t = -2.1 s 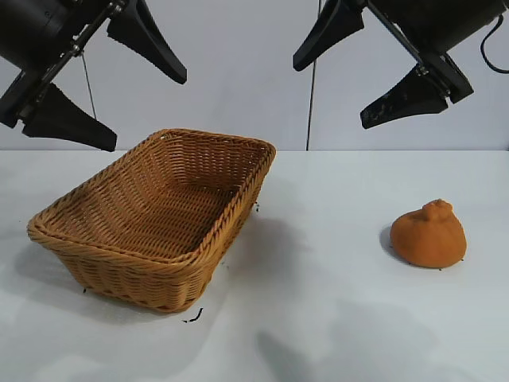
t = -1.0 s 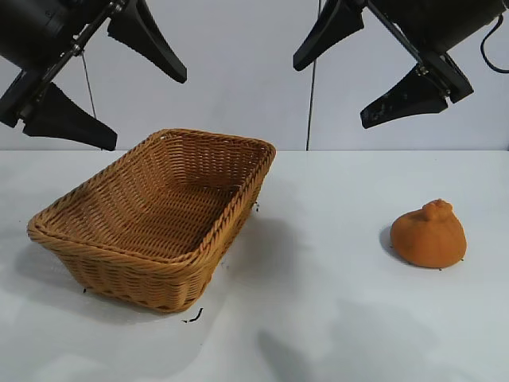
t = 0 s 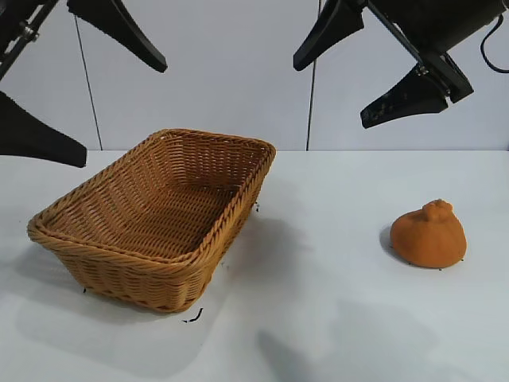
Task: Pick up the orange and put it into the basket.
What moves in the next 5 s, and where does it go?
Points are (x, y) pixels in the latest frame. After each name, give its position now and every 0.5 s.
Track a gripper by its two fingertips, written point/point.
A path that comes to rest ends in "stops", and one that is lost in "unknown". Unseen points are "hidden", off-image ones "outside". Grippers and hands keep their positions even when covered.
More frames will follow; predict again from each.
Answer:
brown wicker basket: (154, 219) (154, 219) (154, 219) (154, 219) (154, 219) (154, 219) (154, 219) (158, 219) (172, 220) (185, 176) (198, 176)
left gripper: (84, 158)/(165, 67) (67, 211)/(168, 122) (9, 216)/(103, 128) (13, 230)/(114, 160) (47, 271)/(118, 200) (47, 303)/(112, 237) (64, 306)/(119, 246) (80, 293)/(108, 256) (94, 280)/(101, 263) (96, 210)/(104, 196) (78, 182)/(93, 176)

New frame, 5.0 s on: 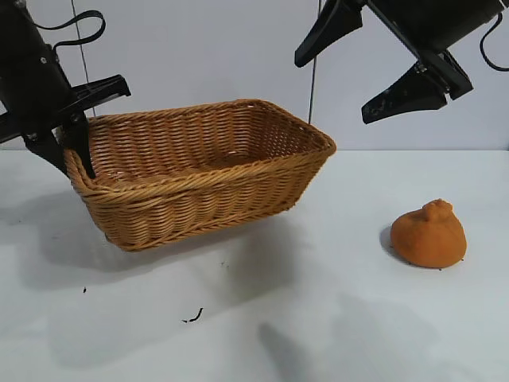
brown wicker basket: (198, 174) (201, 190) (203, 189) (204, 228) stops
left gripper: (79, 183)/(92, 177) (74, 165)/(98, 173) (77, 166)/(103, 174) (81, 208)/(108, 218) (65, 224)/(140, 208) (26, 156)/(109, 145) (0, 135)/(2, 126) outside outside outside outside

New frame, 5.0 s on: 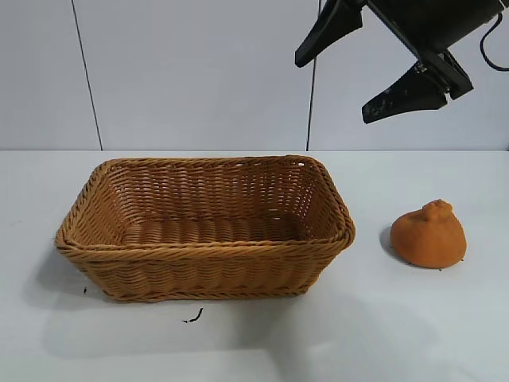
plush orange: (428, 236) (428, 236) (428, 236) (428, 235) (432, 224) (447, 147) (390, 99) (245, 99) (204, 180) (209, 216) (212, 232)
right gripper: (297, 63)/(364, 118) (363, 84)/(441, 102) (404, 147)/(484, 155) (405, 223)/(476, 228) (430, 231)/(463, 219) (442, 151)/(478, 137) (386, 105)/(421, 87) (242, 110)/(274, 93) (193, 185)/(233, 169) (180, 210)/(244, 193) (180, 151)/(257, 138)

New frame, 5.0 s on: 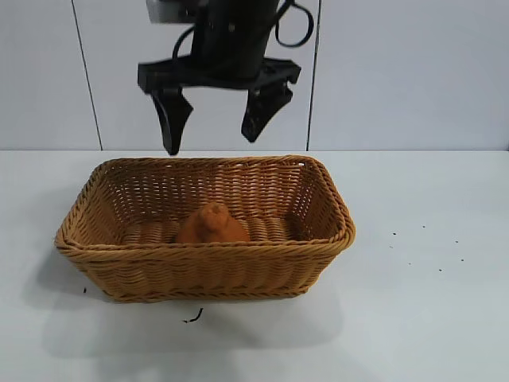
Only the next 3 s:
right gripper: (172, 154)/(250, 140) (270, 121)/(347, 112) (369, 88)/(444, 84) (431, 102)/(506, 100) outside outside outside

